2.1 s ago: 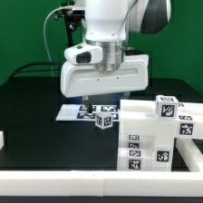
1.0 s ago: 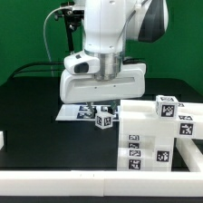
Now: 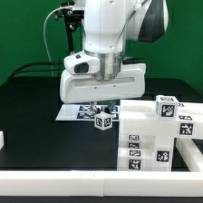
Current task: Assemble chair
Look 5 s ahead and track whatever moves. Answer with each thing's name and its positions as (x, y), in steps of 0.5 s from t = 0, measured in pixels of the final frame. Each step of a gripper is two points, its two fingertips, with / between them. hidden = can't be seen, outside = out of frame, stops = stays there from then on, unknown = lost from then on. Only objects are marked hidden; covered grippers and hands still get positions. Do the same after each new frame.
white cube chair nut with tags: (103, 121) (103, 121) (103, 121) (103, 121) (103, 121) (103, 121) (104, 122) (104, 122) (104, 122) (103, 122) (97, 122)
gripper: (102, 115)/(103, 115) (97, 111)/(116, 105) (93, 118)/(115, 110) (88, 121)/(110, 114) (95, 118)/(103, 116) (99, 117)/(99, 117) (94, 110)/(103, 108) (89, 117)/(111, 111) (88, 121)/(111, 115) (91, 122)/(109, 117) (94, 120)/(104, 118)

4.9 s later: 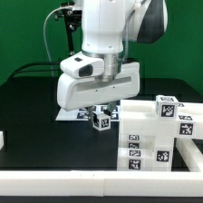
white cube chair nut with tags: (101, 122) (78, 120) (63, 119) (61, 119) (61, 119) (61, 119) (61, 119) (61, 119) (62, 118) (58, 117) (51, 118)
gripper: (95, 120)/(105, 118) (67, 116)/(79, 116) (63, 115)/(74, 116) (57, 115)/(68, 116) (52, 111)/(76, 113) (51, 111)/(76, 111) (47, 118)/(70, 120) (52, 118)/(72, 121) (56, 119)/(66, 120) (56, 114)/(67, 115) (50, 121)/(61, 123)

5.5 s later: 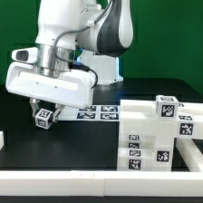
white cube chair nut with tags: (44, 119) (46, 121) (49, 122) (49, 121) (51, 121) (51, 121) (51, 121) (51, 121) (54, 116) (61, 104) (68, 91)
gripper: (40, 118)/(51, 121) (34, 117)/(58, 123) (40, 117)/(67, 119) (41, 117)/(68, 118) (41, 117)/(69, 116) (40, 120)/(67, 120) (40, 118)/(66, 119) (40, 119)/(65, 120) (47, 119)/(58, 119) (57, 97)/(70, 96) (53, 100)/(65, 99)

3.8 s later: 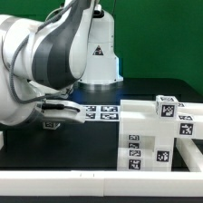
white cube chair nut with tags: (51, 121) (58, 109) (65, 96) (72, 84) (99, 75) (125, 67) (145, 69) (157, 76) (161, 83) (162, 89) (162, 91)
gripper: (45, 119)/(60, 120) (53, 111)/(64, 111) (56, 98)/(68, 97) (67, 87)/(80, 86) (73, 79)/(87, 79) (121, 68)/(137, 67) (131, 68)/(146, 67) (152, 81)/(167, 81) (156, 87)/(172, 87) (155, 91)/(170, 90) (154, 95)/(169, 95)

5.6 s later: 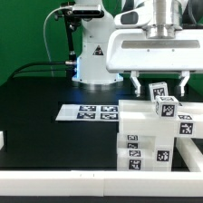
gripper: (147, 95)/(174, 95) (146, 90)/(181, 90) (145, 88)/(182, 88) (146, 92)/(180, 93) (155, 92)/(171, 93) (156, 91)/(170, 94) (159, 92)/(168, 95) (159, 92)/(168, 97) (148, 92)/(177, 96) (146, 94)/(182, 94) (154, 95)/(175, 95)

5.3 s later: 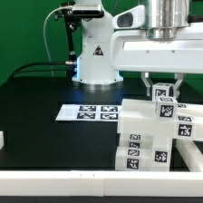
white cube chair nut with tags: (163, 93) (163, 93) (164, 93) (165, 94) (164, 94) (163, 94) (164, 94) (167, 94) (170, 95) stops
white chair assembly with tags: (159, 134) (158, 134) (157, 134) (157, 134) (157, 134) (157, 134) (156, 133) stops
gripper: (157, 95)/(171, 96) (159, 95)/(167, 97) (158, 95)/(170, 98) (150, 94)/(182, 96) (147, 95)/(183, 94) (153, 96)/(174, 95) (157, 95)/(172, 96) (162, 94)/(172, 97) (156, 93)/(184, 97) (153, 94)/(190, 95) (154, 97)/(186, 97)

